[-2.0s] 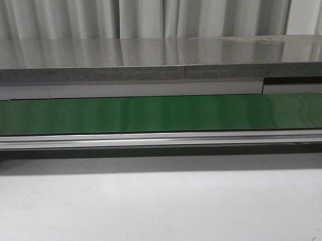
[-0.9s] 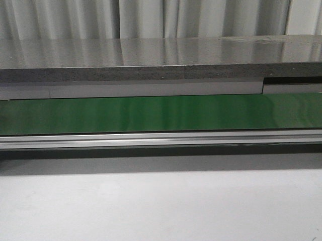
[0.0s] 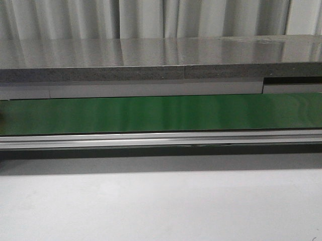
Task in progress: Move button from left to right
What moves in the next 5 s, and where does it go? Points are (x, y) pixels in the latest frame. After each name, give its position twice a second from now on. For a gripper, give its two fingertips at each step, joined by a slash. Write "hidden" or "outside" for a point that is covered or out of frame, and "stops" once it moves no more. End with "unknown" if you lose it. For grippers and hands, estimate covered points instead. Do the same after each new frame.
black push button with yellow cap: hidden (2, 108) (24, 108) (45, 108) (68, 108) (92, 107) (115, 107) (138, 106) (162, 106) (186, 105) (210, 104)
robot's right gripper: outside outside outside outside outside outside outside outside outside outside (309, 24)/outside

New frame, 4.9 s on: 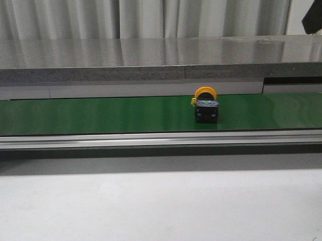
black push button with yellow cap: (206, 104) (228, 104) (252, 103) (265, 103) (280, 91) (303, 72) hidden hidden hidden hidden hidden
robot's right gripper: (320, 22)/outside (261, 61)/(295, 64) (246, 83)/(277, 85) (251, 105)/(274, 105) (257, 103)/(279, 102) outside outside outside outside outside outside

